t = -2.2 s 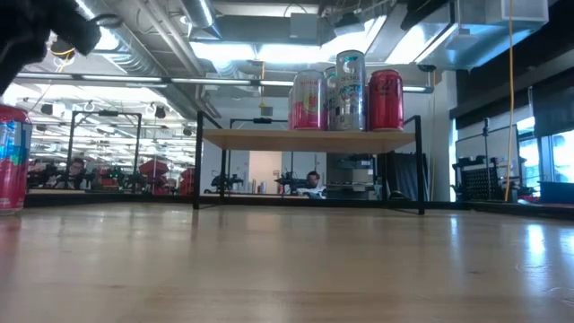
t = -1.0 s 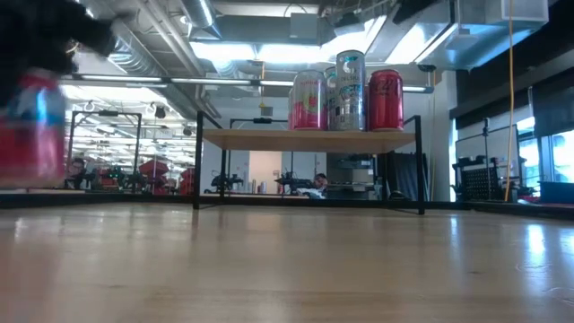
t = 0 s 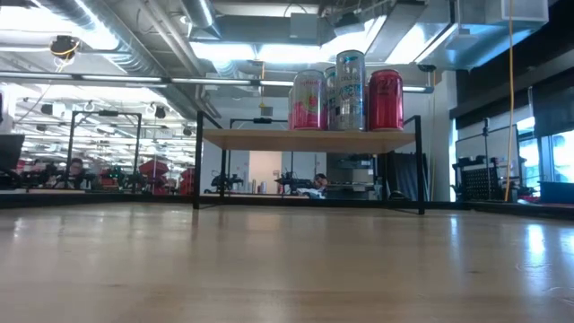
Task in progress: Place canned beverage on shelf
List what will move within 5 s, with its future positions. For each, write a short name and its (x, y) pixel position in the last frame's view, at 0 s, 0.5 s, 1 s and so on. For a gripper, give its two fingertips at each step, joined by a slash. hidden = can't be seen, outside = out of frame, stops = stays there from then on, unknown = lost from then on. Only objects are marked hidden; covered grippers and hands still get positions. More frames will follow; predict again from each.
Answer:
red Fanta can: hidden hidden (267, 13) (268, 55) (268, 97) (269, 106) stops
robot's left gripper: outside outside outside (269, 76)/(271, 71) (266, 99)/(268, 93) (267, 100)/(270, 95) (265, 71)/(271, 66) (260, 12)/outside (236, 0)/outside outside outside
robot's right gripper: outside outside outside (371, 11)/(371, 12) (369, 28)/(370, 29) (368, 27)/(369, 28) (361, 18)/(362, 20) outside outside outside outside

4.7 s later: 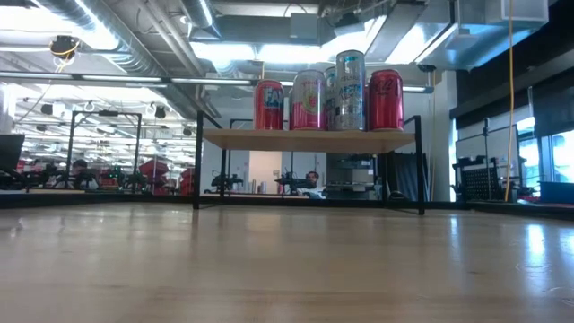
red Fanta can: hidden hidden hidden hidden hidden hidden (531, 47) (389, 85) (346, 144) (329, 154) (311, 144)
robot's right gripper: outside outside outside outside outside outside outside (382, 25)/(375, 54) (358, 118)/(345, 126) (340, 135)/(327, 141) (308, 85)/(301, 100)

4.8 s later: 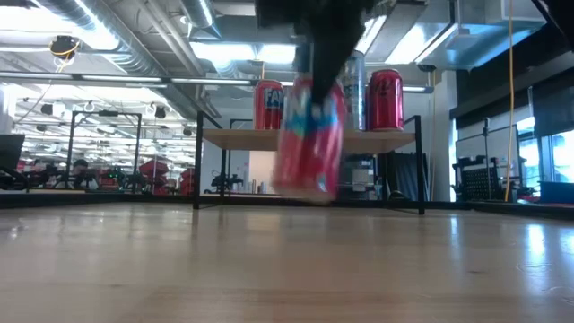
red Fanta can: (310, 140) (313, 150) (315, 160) (316, 164) (316, 164) (316, 164) (319, 160) (317, 112) (303, 57) (288, 77) (273, 98)
robot's left gripper: outside outside outside outside (285, 46)/outside (304, 122)/(315, 96) (316, 154)/(329, 133) (320, 141)/(338, 118) (277, 44)/(298, 25) (265, 87)/(286, 78) (265, 99)/(286, 92)
robot's right gripper: (318, 106)/(310, 118) (319, 115)/(310, 125) (316, 125)/(307, 136) outside/(346, 13) outside/(510, 24) outside/(522, 43) (558, 26)/(516, 46) (554, 26)/(513, 45) (526, 24)/(497, 37) (519, 27)/(494, 37) (519, 31)/(495, 38)

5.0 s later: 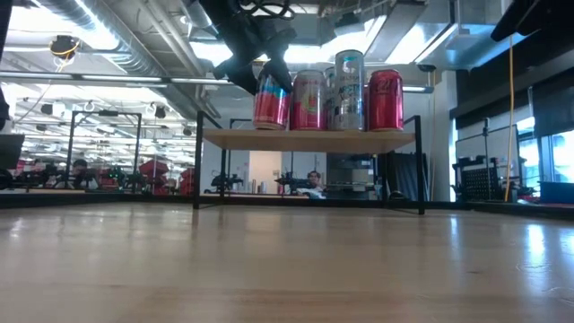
robot's left gripper: (265, 99)/(286, 92) (261, 101)/(286, 94) (263, 93)/(288, 88) (262, 92)/(287, 88) (266, 50)/(287, 30) outside (265, 10)/outside (208, 16)/outside (177, 53)/(163, 16) (182, 58)/(159, 23) (166, 83)/(136, 54)
robot's right gripper: (519, 31)/(495, 38) (519, 30)/(495, 38) (517, 29)/(494, 38) (512, 27)/(492, 36) (514, 27)/(493, 36) (496, 10)/(479, 22) (400, 41)/(393, 54) (349, 56)/(349, 59) (390, 56)/(390, 56) (419, 70)/(419, 70) (439, 47)/(439, 48)

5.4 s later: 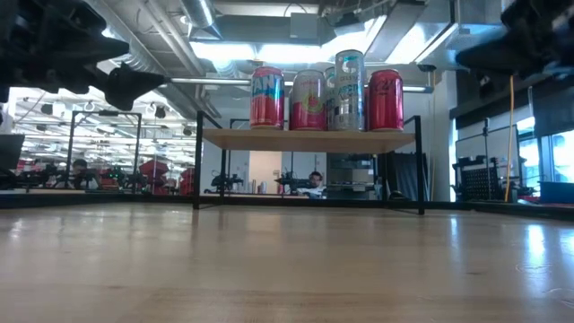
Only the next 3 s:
robot's right gripper: (456, 56)/(456, 56) (456, 86)/(456, 87) stops

